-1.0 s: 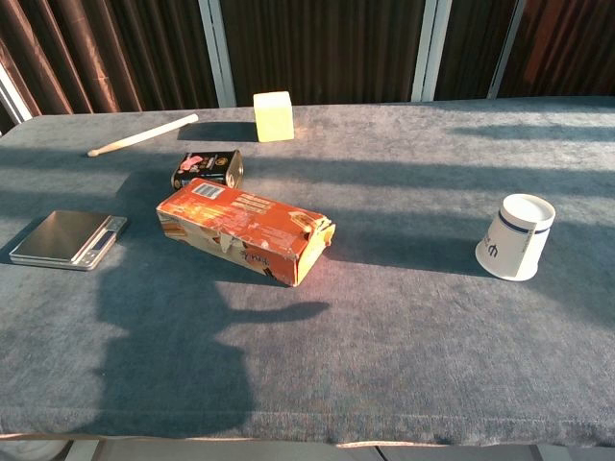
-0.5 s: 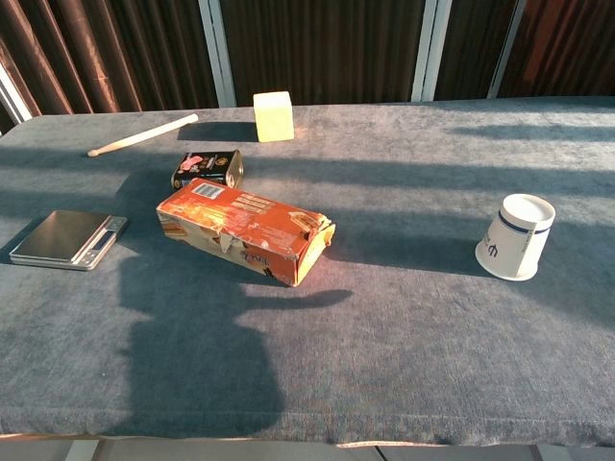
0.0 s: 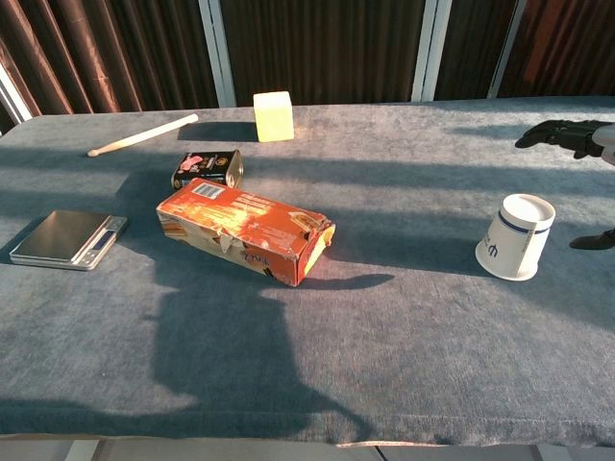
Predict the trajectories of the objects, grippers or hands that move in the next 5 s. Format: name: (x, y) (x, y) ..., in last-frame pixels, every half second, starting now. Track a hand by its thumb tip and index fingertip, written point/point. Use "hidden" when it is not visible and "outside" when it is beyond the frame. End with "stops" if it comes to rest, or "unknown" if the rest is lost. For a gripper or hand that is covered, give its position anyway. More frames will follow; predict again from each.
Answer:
white paper cup with blue logo: (514, 238) (509, 233) (499, 222) (476, 229) (475, 261) (483, 267) (484, 267) (493, 266) (486, 255) (492, 240) (511, 268)
five-fingered robot hand: (572, 244)/(517, 145) (533, 237)/(499, 180) (522, 225)/(495, 176) (506, 234)/(475, 187) (507, 265)/(471, 220) (540, 277)/(479, 188) (525, 286)/(454, 211) (511, 289)/(468, 242) (499, 276)/(467, 227) (510, 259)/(472, 206) (534, 286)/(473, 245)

